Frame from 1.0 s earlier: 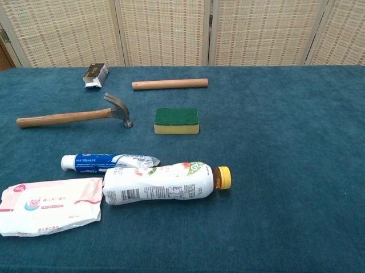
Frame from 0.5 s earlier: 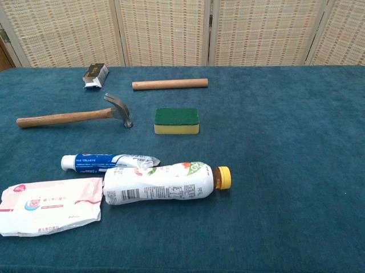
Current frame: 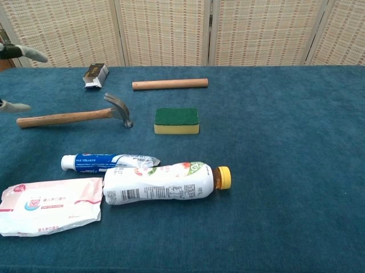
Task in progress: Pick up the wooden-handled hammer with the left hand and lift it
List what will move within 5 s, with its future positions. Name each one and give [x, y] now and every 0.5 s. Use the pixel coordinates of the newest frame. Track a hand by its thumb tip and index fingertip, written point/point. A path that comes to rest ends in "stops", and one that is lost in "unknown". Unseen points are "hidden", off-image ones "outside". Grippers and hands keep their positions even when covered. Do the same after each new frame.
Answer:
wooden-handled claw hammer: [79, 115] [79, 115] [79, 115] [79, 115] [79, 115] [78, 116] [79, 112] [99, 91] [120, 82] [132, 93] [119, 88]
five-fingered robot hand: [30, 107]/[47, 60] [70, 111]/[87, 84] [83, 121]/[89, 105] [87, 123]/[89, 112] [88, 122]/[88, 113] [89, 118]/[89, 113] [94, 113]/[97, 105] [110, 96]/[113, 84] [131, 87]/[135, 75] [141, 98]/[146, 88] [131, 93]/[136, 83]

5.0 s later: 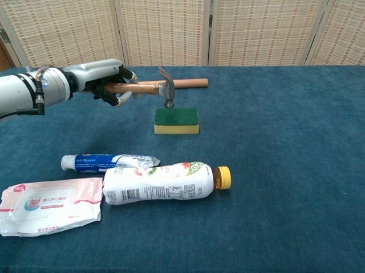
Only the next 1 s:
wooden-handled claw hammer: [119, 88] [121, 90] [86, 88]
five-fingered robot hand: [131, 93]/[136, 83] [132, 95]/[137, 86] [100, 92]/[104, 82]

